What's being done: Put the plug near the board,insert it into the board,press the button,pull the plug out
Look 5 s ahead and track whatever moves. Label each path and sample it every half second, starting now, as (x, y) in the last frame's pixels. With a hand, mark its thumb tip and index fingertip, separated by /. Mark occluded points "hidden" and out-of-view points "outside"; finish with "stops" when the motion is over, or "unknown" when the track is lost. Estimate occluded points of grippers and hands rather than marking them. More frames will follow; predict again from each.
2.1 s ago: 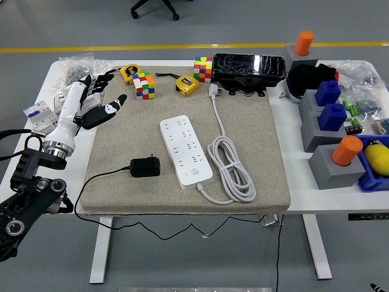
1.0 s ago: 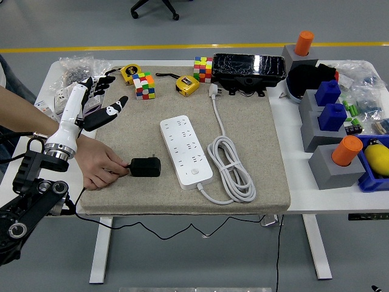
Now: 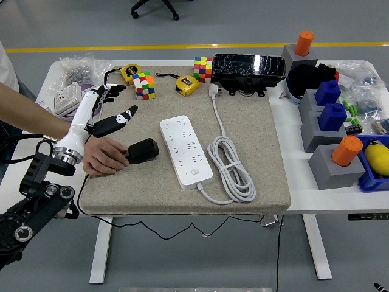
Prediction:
black power adapter plug: (143, 151) (143, 151) (143, 151) (143, 151) (146, 148) (155, 144) (166, 144) (167, 147) (166, 150) (165, 152) (165, 153)
left robot hand: (136, 107)/(126, 87) (155, 136)/(147, 109) (157, 155)/(152, 123) (152, 160)/(148, 134) (152, 156)/(148, 136) (161, 152)/(157, 132) (172, 154)/(168, 132) (172, 156)/(169, 135) (171, 158)/(168, 136) (172, 158)/(169, 131) (172, 158)/(169, 125)
human hand on the left: (126, 151)/(128, 163) (110, 143)/(111, 157) (104, 137)/(104, 150) (98, 132)/(103, 143) (96, 127)/(103, 140) (97, 121)/(102, 138) (91, 70)/(97, 87) (85, 4)/(91, 14) outside outside outside

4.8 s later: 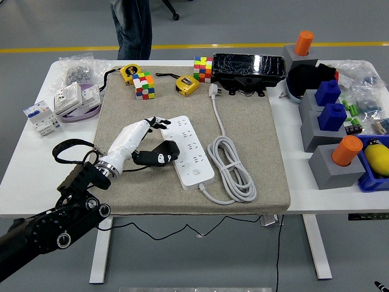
left robot hand: (173, 157)/(170, 122) (171, 161)/(168, 130) (178, 168)/(170, 141) (182, 168)/(175, 141) (191, 166)/(188, 141) (198, 161)/(194, 137) (203, 164)/(200, 141) (205, 188)/(206, 161) (196, 200)/(199, 167) (194, 203)/(197, 170) (204, 180)/(204, 147)
human hand on the left: outside outside outside outside (127, 1)/(123, 4) (125, 1)/(121, 3) (120, 2)/(117, 5) (119, 3)/(117, 10) (112, 3)/(109, 12) (108, 21)/(105, 31) (159, 25)/(159, 38)

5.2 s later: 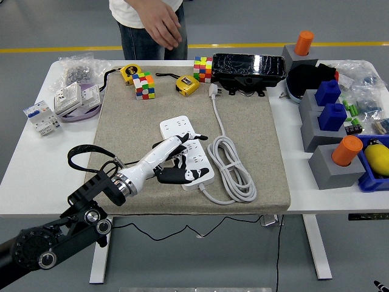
left robot hand: (208, 170)/(207, 138) (200, 151)/(197, 135) (202, 164)/(200, 149) (196, 195)/(200, 170) (194, 198)/(199, 171) (194, 199)/(198, 173) (195, 197)/(199, 173) (193, 197)/(198, 173) (202, 185)/(206, 162) (203, 160)/(203, 141) (187, 147)/(185, 124)
human hand on the left: (180, 26)/(181, 41) (183, 96)/(188, 112) (185, 110)/(190, 127) stops

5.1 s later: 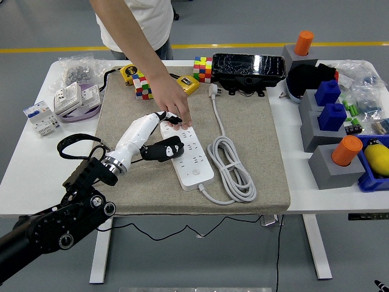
black power adapter plug: (168, 149) (168, 149) (169, 148) (161, 141) (149, 145) (142, 152) stops
left robot hand: (183, 145)/(181, 121) (181, 161)/(175, 128) (178, 158)/(174, 132) (168, 150)/(165, 127) (156, 154)/(154, 132) (151, 159)/(147, 127) (144, 137)/(133, 104) (127, 112)/(116, 97) (116, 103)/(109, 96) (115, 98)/(108, 91) (114, 92)/(107, 85)

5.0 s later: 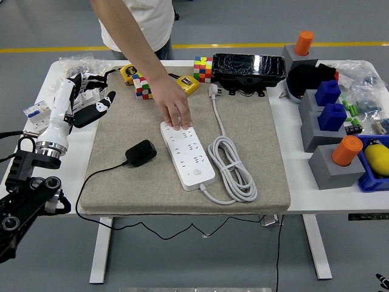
left robot hand: (114, 92)/(107, 85) (119, 97)/(112, 90) (120, 108)/(113, 102) (118, 113)/(112, 106) (116, 104)/(109, 98) (112, 89)/(105, 83) (108, 74)/(101, 68) (114, 79)/(108, 74) (116, 80)/(110, 75) (118, 83)/(112, 78) (121, 85)/(115, 81)
right robot hand: (380, 285)/(376, 275) (382, 291)/(379, 284) outside outside outside outside (382, 282)/(382, 265) (384, 287)/(383, 269) (383, 287)/(381, 272) stops
human hand on the left: (186, 110)/(191, 127) (186, 110)/(191, 127) (125, 8)/(123, 23) outside outside outside outside outside outside outside outside
human hand on the right: outside outside (181, 6)/(182, 10) (72, 34)/(78, 41) outside outside outside outside outside outside outside

